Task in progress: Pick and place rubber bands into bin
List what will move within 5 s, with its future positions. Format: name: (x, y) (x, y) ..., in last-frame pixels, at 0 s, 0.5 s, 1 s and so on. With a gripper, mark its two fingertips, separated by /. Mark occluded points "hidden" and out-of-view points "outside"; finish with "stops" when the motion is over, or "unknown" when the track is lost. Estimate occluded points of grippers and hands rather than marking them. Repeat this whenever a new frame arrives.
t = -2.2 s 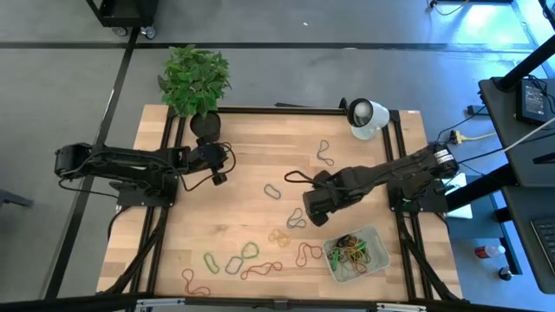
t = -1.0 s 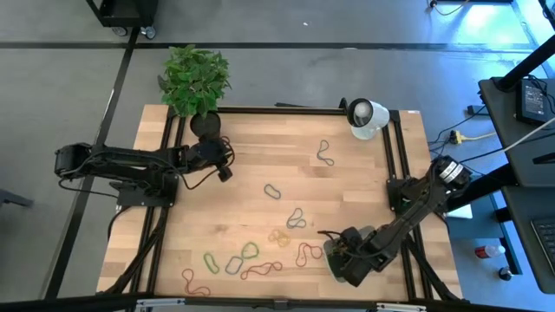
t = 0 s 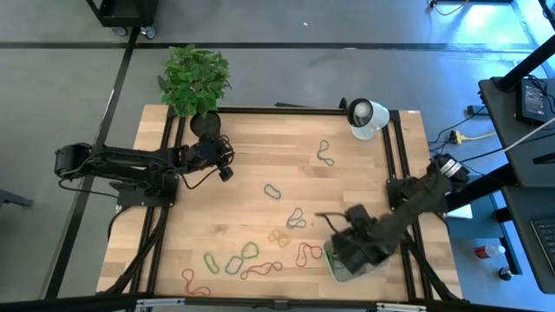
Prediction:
robot's right gripper: (354, 234)/(365, 230) (309, 186)/(317, 180) (283, 187)/(288, 180) (289, 199)/(294, 192) (278, 199)/(282, 192) (277, 197)/(279, 193) (282, 194)/(282, 194) (323, 221)/(323, 221) (360, 252)/(360, 252) (353, 255)/(357, 254) (358, 250)/(368, 244)

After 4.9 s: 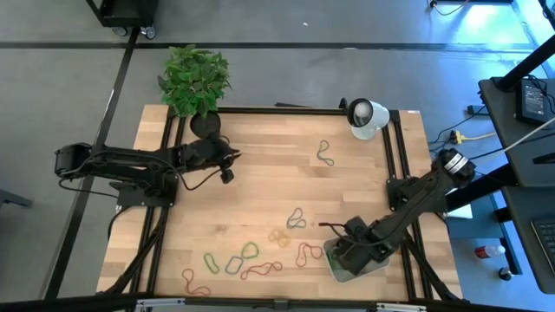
robot's left gripper: (240, 152)/(241, 155) (244, 158)/(245, 161) (226, 181)/(227, 184) (209, 213)/(210, 217) (189, 251)/(192, 253) (186, 263)/(189, 264) (186, 273)/(189, 275) (187, 273)/(190, 274) (191, 274)/(198, 277) stops
robot's right gripper: (355, 255)/(364, 250) (350, 212)/(355, 208) (327, 196)/(328, 195) (327, 196)/(327, 195) (329, 210)/(329, 209) stops

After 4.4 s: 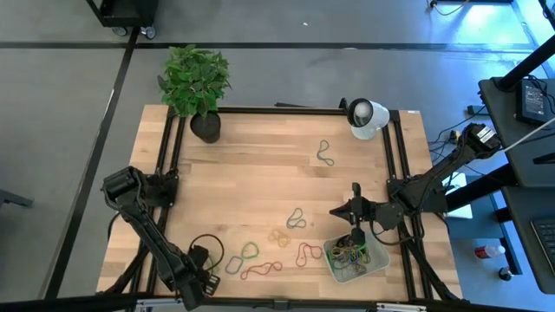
red rubber band: hidden hidden hidden hidden hidden hidden (310, 231) (334, 243) (345, 249) stops
robot's left gripper: (195, 277)/(202, 280) (191, 277)/(198, 280) (188, 277)/(195, 280) (190, 279)/(193, 281) (202, 268)/(202, 268) (259, 239)/(259, 239) (307, 227)/(307, 227) (334, 240)/(334, 240) (346, 253)/(346, 253) (336, 247)/(336, 255) (288, 222)/(288, 227)
robot's right gripper: (330, 214)/(330, 213) (330, 214)/(330, 213) (330, 214)/(330, 213) (330, 214)/(330, 213) (330, 214)/(330, 213) (330, 214)/(330, 213) (331, 198)/(331, 197) stops

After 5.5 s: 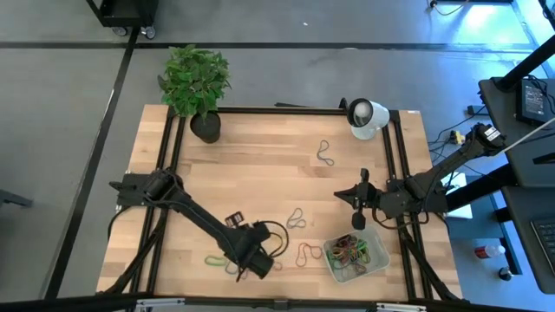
robot's left gripper: (249, 233)/(252, 239) (245, 243)/(248, 247) (262, 246)/(262, 246) (270, 239)/(270, 240) (243, 231)/(247, 239) (248, 228)/(252, 235) (249, 235)/(252, 241) (252, 234)/(252, 236) (252, 237)/(255, 244) (254, 241)/(254, 241) (311, 244)/(311, 244)

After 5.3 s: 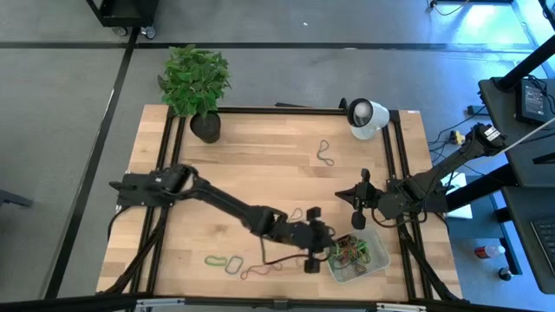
robot's left gripper: (336, 244)/(336, 244) (342, 248)/(342, 252) (322, 228)/(322, 238) (282, 219)/(282, 224) (245, 193)/(245, 198) (240, 187)/(241, 192) (239, 184)/(241, 189) stops
robot's right gripper: (335, 195)/(335, 195) (335, 195)/(335, 195) (335, 195)/(335, 195) (334, 194)/(334, 193) (317, 162)/(325, 153) (311, 157)/(319, 153) (317, 157)/(322, 155) (323, 164)/(323, 163) (341, 183)/(341, 183) (368, 238)/(368, 238) (374, 241)/(375, 241)

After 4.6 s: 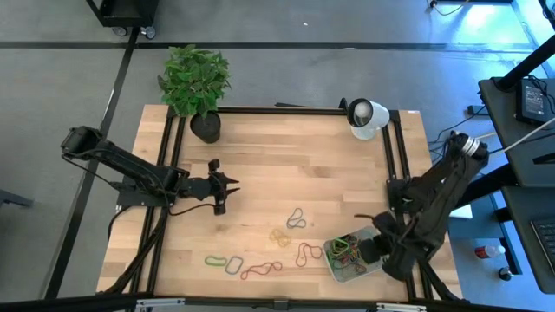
robot's right gripper: (374, 245)/(374, 245) (373, 241)/(375, 240) (362, 242)/(369, 239) (310, 241)/(312, 232) (286, 247)/(285, 238) (284, 237)/(284, 234) (298, 239)/(298, 239) (277, 246)/(277, 239) (295, 239)/(295, 239) (313, 240)/(313, 239) (355, 245)/(355, 245)

